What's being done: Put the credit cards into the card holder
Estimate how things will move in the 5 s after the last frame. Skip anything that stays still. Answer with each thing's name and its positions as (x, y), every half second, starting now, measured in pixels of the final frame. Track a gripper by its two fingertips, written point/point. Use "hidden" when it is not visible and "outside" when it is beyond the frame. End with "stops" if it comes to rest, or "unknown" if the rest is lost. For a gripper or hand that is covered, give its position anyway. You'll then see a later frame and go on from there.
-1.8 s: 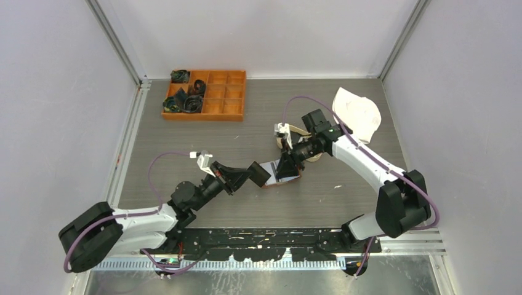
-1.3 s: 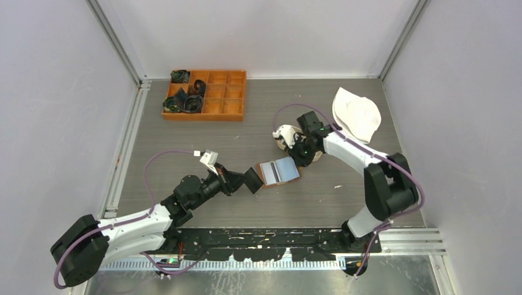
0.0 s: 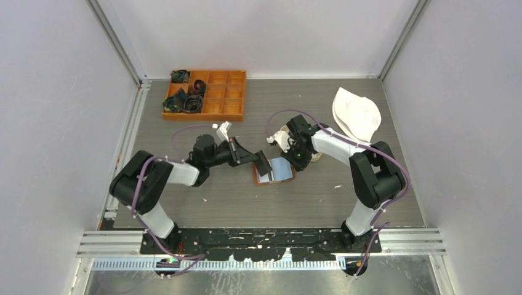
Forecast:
black credit card: (262, 163) (264, 167) (266, 169) (268, 170) (268, 170) (269, 170) (271, 170) (273, 170) stops
robot's left gripper: (257, 157)/(258, 157) (260, 161)/(261, 160) (261, 163)/(262, 162) (264, 164)/(264, 163) (265, 165)/(265, 165) (266, 165)/(266, 165) (269, 165)/(269, 165) (270, 165)/(270, 165) stops
robot's right gripper: (297, 170)/(298, 169) (296, 170)/(297, 169) (296, 170)/(297, 169) (296, 170)/(297, 169) (296, 170)/(297, 169) (295, 171)/(296, 169) (295, 171)/(296, 169) (295, 171)/(296, 169) (294, 172)/(296, 168) (287, 167)/(289, 163) (264, 170)/(264, 169)

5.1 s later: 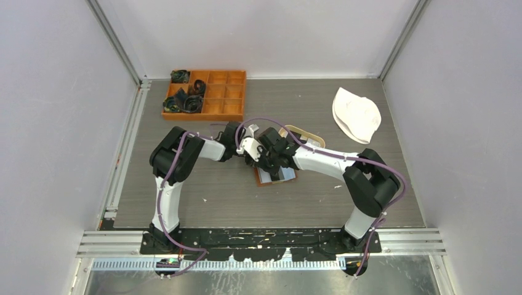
robot's left gripper: (273, 165)/(274, 165) (273, 165)/(274, 165) (273, 166)/(275, 164) (273, 166)/(276, 164) (272, 165)/(274, 162) (268, 163)/(270, 161) (252, 156)/(256, 156) (246, 168)/(252, 168) (253, 177)/(256, 176) stops
robot's right gripper: (265, 170)/(265, 169) (265, 171)/(265, 171) (268, 171)/(268, 171) (275, 169)/(275, 169) (280, 167)/(280, 166) (284, 166)/(286, 165) (286, 169)/(289, 167) (288, 169)/(291, 167) (286, 168)/(289, 167) (282, 166)/(284, 166) (276, 165)/(280, 166)

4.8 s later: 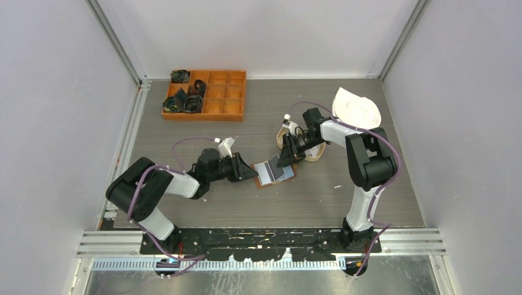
black credit card: (276, 167) (272, 169) (266, 172) hidden hidden hidden hidden hidden hidden (264, 170) (264, 170)
robot's left gripper: (254, 174)/(258, 173) (254, 173)/(258, 173) (252, 171)/(256, 171) (249, 168)/(253, 169) (247, 171)/(251, 171) (246, 174)/(250, 173) (246, 174)/(250, 174) (246, 174)/(250, 174) (246, 175)/(250, 175) (242, 165)/(246, 165) (223, 156)/(234, 159)
robot's right gripper: (277, 166)/(280, 166) (272, 166)/(275, 167) (266, 172)/(271, 173) (271, 172)/(275, 172) (276, 184)/(280, 169) (273, 185)/(275, 167) (272, 181)/(275, 164) (273, 177)/(278, 160) (281, 170)/(287, 155) (294, 148)/(304, 140) (295, 134)/(304, 138)

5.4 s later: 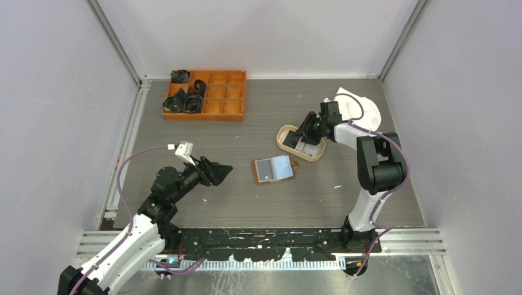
robot's left gripper: (219, 163)/(231, 165) (220, 165)/(231, 166) (220, 166)/(232, 167) (222, 167)/(233, 168) (223, 167)/(234, 167) (225, 168)/(236, 168) (261, 144)/(271, 145) (293, 141)/(302, 141) (297, 141)/(305, 141) (300, 145)/(306, 145) (305, 145)/(309, 145)
robot's right gripper: (294, 135)/(301, 140) (288, 130)/(293, 135) (290, 133)/(295, 138) (286, 133)/(292, 137) (280, 131)/(284, 136) (283, 134)/(290, 137) (306, 132)/(313, 130) (318, 139)/(325, 139) stops

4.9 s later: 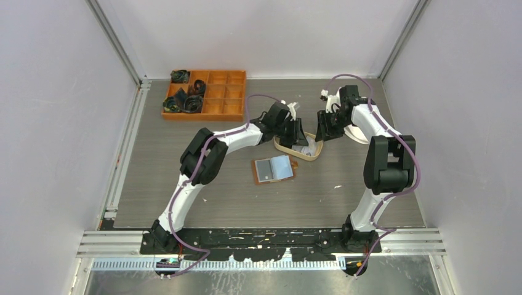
orange credit card: hidden hidden hidden hidden hidden hidden hidden hidden (301, 142) (298, 142) (285, 154)
robot's left gripper: (305, 145)/(309, 145) (307, 145)/(309, 145) (312, 145)/(316, 145) (313, 147)/(318, 147) (312, 149)/(317, 149) (313, 150)/(314, 150) (309, 148)/(311, 147) (310, 147)/(313, 146) (304, 144)/(306, 144) (299, 141)/(299, 141) (292, 137)/(292, 137)

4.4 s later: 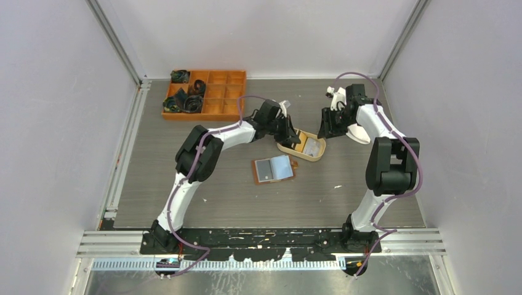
orange credit card: (299, 141) (287, 153) (274, 165) (261, 177) (262, 180) (264, 182) (267, 181) (272, 179) (272, 175) stops
robot's left gripper: (300, 142)/(300, 142) (293, 136)/(294, 136) (275, 155)/(275, 156) (260, 176)/(261, 176) (261, 182)/(261, 182) (260, 184)/(261, 185) (269, 179)/(269, 179) (271, 178)/(272, 179) (271, 171)/(272, 172) (273, 172)/(273, 172) (258, 168)/(263, 172)
robot's right gripper: (319, 137)/(326, 137) (316, 132)/(323, 130) (305, 149)/(313, 133) (304, 157)/(312, 139) (298, 165)/(304, 146) (296, 166)/(301, 152) (291, 169)/(298, 152) (284, 174)/(289, 159) (279, 172)/(280, 165) (277, 168)/(277, 167) (277, 167)/(277, 167)

